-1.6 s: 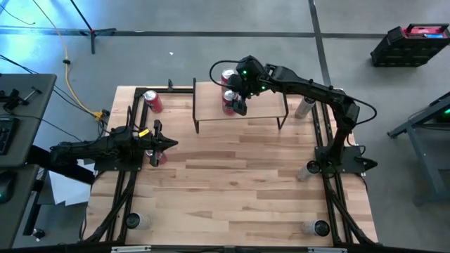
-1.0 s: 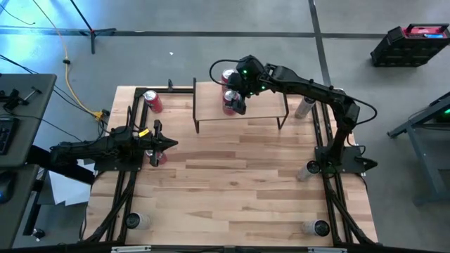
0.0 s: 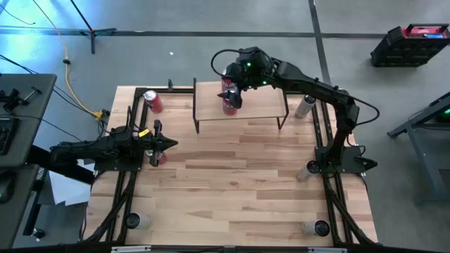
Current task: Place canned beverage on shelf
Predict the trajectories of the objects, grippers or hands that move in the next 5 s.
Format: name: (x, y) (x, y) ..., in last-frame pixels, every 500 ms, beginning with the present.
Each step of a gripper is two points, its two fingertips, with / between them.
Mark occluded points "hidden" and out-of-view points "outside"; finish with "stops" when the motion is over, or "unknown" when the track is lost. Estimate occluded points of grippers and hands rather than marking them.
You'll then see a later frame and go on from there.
silver can with black top: (308, 171) (308, 171) (308, 171) hidden hidden hidden hidden (300, 174) (272, 174) hidden hidden
robot's right gripper: (218, 95)/(221, 79) (238, 105)/(240, 86) (278, 123)/(286, 107) (291, 164)/(301, 151) (302, 171)/(315, 161) (307, 169)/(320, 159) (304, 174)/(317, 164) (303, 175)/(312, 167) (278, 175)/(282, 164) (251, 174)/(247, 162) (240, 179)/(231, 169)

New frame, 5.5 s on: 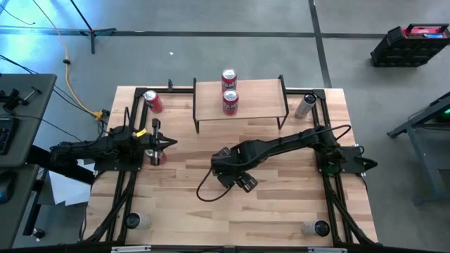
robot's left gripper: (178, 142)/(178, 142) (177, 142)/(177, 142) (173, 145)/(173, 145) (163, 161)/(163, 161) (172, 178)/(172, 178) (191, 186)/(191, 186) (198, 182)/(197, 184) (205, 165)/(204, 176) (216, 165)/(214, 182) (217, 161)/(217, 177) (227, 165)/(227, 181)
robot's right gripper: (236, 180)/(227, 170) (234, 181)/(225, 170) (234, 177)/(226, 164) (244, 194)/(238, 180) (236, 205)/(232, 190) (238, 200)/(235, 185) (236, 188)/(233, 173) (244, 176)/(242, 161) (249, 190)/(249, 176) (252, 199)/(253, 185) (251, 198)/(253, 184)

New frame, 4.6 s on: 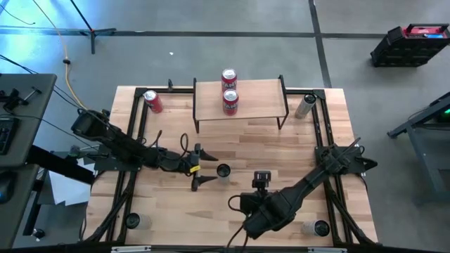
silver can with black top: (224, 174) (224, 174) (223, 175) (218, 170) (207, 148) (202, 104) (203, 80) (206, 79) stops
robot's left gripper: (219, 161)/(218, 178) (229, 165)/(228, 182) (229, 167)/(228, 181) (228, 165)/(227, 177) (210, 136)/(211, 149) (203, 89)/(206, 101) (206, 61)/(208, 72) (210, 64)/(212, 74) stops
robot's right gripper: (252, 199)/(253, 184) (251, 198)/(252, 184) (251, 197)/(252, 183) (251, 197)/(252, 183) (251, 194)/(249, 180) (247, 165)/(244, 152) (249, 138)/(248, 124) (255, 134)/(254, 120) stops

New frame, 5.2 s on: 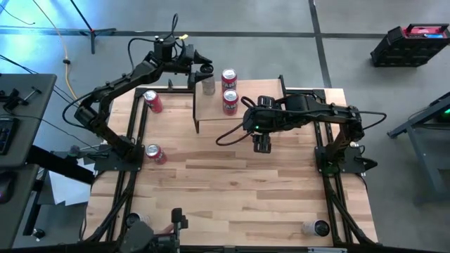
robot's left gripper: (211, 63)/(212, 75) (209, 64)/(209, 78) (206, 125)/(201, 141) (186, 177)/(181, 193) (145, 215)/(148, 229) (119, 218)/(129, 229) (128, 212)/(137, 223) (130, 212)/(140, 224) (127, 215)/(138, 226) (127, 215)/(138, 226) (131, 215)/(138, 227)
robot's right gripper: (252, 134)/(253, 119) (252, 133)/(253, 119) (254, 129)/(257, 114) (254, 147)/(257, 133) (246, 171)/(250, 156) (236, 171)/(239, 157) stops

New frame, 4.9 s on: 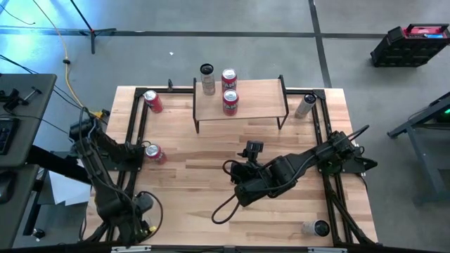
silver can with black top: (141, 222) (162, 196) (183, 170) (191, 128) (196, 81) (199, 88) (199, 112) (197, 137) (196, 162) (200, 165) (203, 164)
robot's left gripper: (130, 214)/(139, 227) (136, 212)/(139, 225) (174, 167)/(171, 181) (186, 100)/(182, 113) (190, 63)/(189, 78) (187, 81)/(185, 95) (188, 107)/(184, 121) (186, 141)/(181, 153) (192, 154)/(186, 164) (198, 154)/(191, 164) (201, 153)/(195, 165)
robot's right gripper: (235, 168)/(238, 154) (239, 167)/(241, 153) (245, 162)/(246, 148) (257, 113)/(261, 98) (269, 107)/(273, 91) (276, 107)/(280, 91) (275, 111)/(279, 95) (265, 117)/(267, 102) (255, 122)/(255, 108) stops

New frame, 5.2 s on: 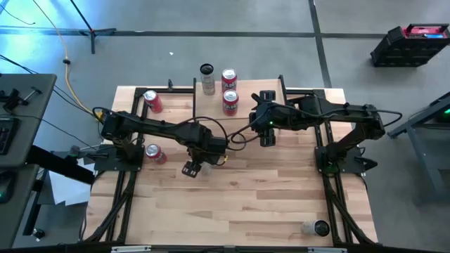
robot's left gripper: (201, 153)/(196, 166) (202, 152)/(197, 167) (191, 150)/(190, 165) (177, 158)/(182, 172) (185, 178)/(194, 190) (195, 168)/(206, 177) (197, 158)/(209, 166) (197, 153)/(209, 163) (200, 152)/(212, 162) (203, 151)/(214, 161) (204, 152)/(213, 159)
robot's right gripper: (252, 124)/(252, 110) (252, 123)/(252, 109) (254, 124)/(254, 109) (257, 130)/(258, 115) (264, 152)/(265, 137) (272, 166)/(273, 150) stops

